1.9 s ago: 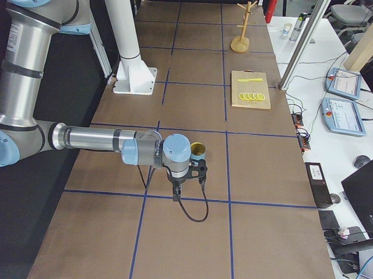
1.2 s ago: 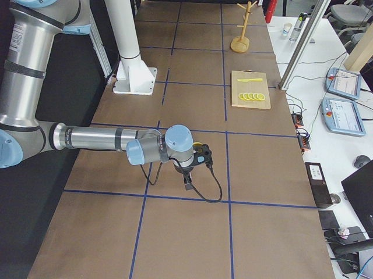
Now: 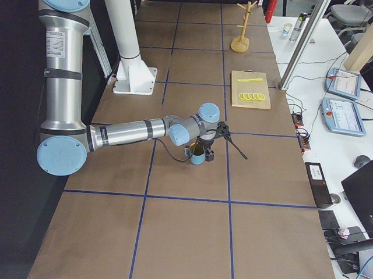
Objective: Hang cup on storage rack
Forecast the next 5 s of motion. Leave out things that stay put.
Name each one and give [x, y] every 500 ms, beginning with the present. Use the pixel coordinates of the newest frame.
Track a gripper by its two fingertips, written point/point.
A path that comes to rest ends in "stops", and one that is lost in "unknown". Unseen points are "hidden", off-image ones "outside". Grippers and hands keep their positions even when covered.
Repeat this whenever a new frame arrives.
blue cup with yellow interior: [197, 153] [197, 153] [197, 148] [197, 142] [198, 132] [203, 101] [201, 86] [199, 76] [197, 77] stops
robot's right gripper: [201, 145]/[207, 160] [196, 150]/[202, 164] [196, 154]/[200, 163] [198, 157]/[198, 157] [201, 136]/[201, 137] [201, 105]/[201, 106] [195, 85]/[195, 86] [194, 78]/[194, 79] [193, 79]/[193, 79] [194, 79]/[191, 82] [197, 70]/[191, 79]

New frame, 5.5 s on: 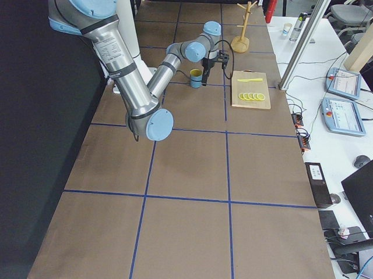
robot's left gripper: [208, 0]/[205, 5] outside/[206, 5] outside/[207, 4] outside/[210, 4] [216, 1]/[210, 5] [216, 18]/[208, 21] [212, 36]/[203, 39] [203, 56]/[194, 59] [197, 71]/[187, 74] [195, 77]/[185, 79] [196, 78]/[185, 81]
robot's right gripper: [208, 76]/[205, 87] [214, 110]/[216, 124] [198, 149]/[203, 167] [173, 176]/[174, 196] [175, 175]/[176, 195] [178, 173]/[179, 193] stops

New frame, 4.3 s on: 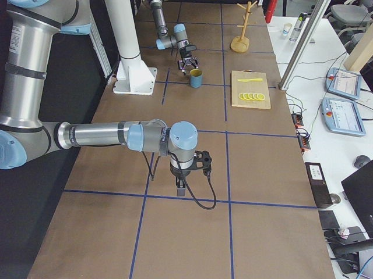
blue cup with yellow interior: [196, 78] [196, 79] [197, 79] [198, 80] [198, 76] [205, 70] [218, 60] [233, 47] [247, 33] [254, 23] [255, 20]
robot's left gripper: [196, 75]/[185, 78] [195, 78]/[184, 81] [197, 78]/[188, 81] [195, 80]/[193, 80] [195, 77]/[192, 77] [199, 72]/[197, 72] [209, 65]/[208, 65] [226, 50]/[226, 49] [240, 36]/[241, 34] [248, 25]/[251, 23] [254, 18]/[256, 15]

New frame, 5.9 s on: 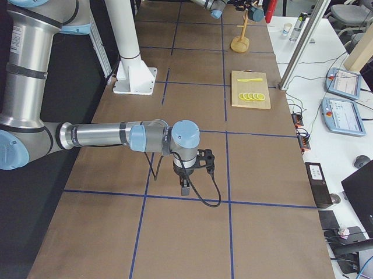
blue cup with yellow interior: [256, 13] [253, 13] [250, 13] [250, 14] [251, 16] [252, 17] [252, 17] [252, 17] [251, 17] [251, 17] [247, 17]
robot's left gripper: [250, 14]/[252, 12] [246, 13]/[248, 10] [244, 13]/[246, 11] [243, 14]/[245, 12] [242, 15]/[244, 13] [240, 18]/[245, 11] [238, 18]/[247, 8] [237, 15]/[246, 5] [237, 9]/[245, 0] [239, 6]/[243, 0] [238, 8]/[238, 7]

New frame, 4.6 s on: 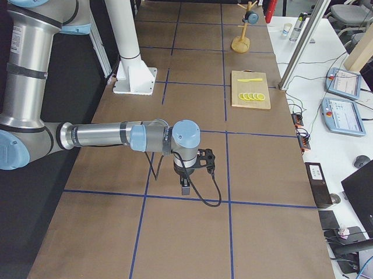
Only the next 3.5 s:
blue cup with yellow interior: [251, 17] [246, 17] [241, 16] stops
robot's left gripper: [239, 6]/[242, 1] [238, 9]/[238, 7] [238, 8]/[238, 9] [239, 8]/[237, 9] [239, 4]/[235, 7] [236, 0]/[232, 5] outside/[224, 1] outside

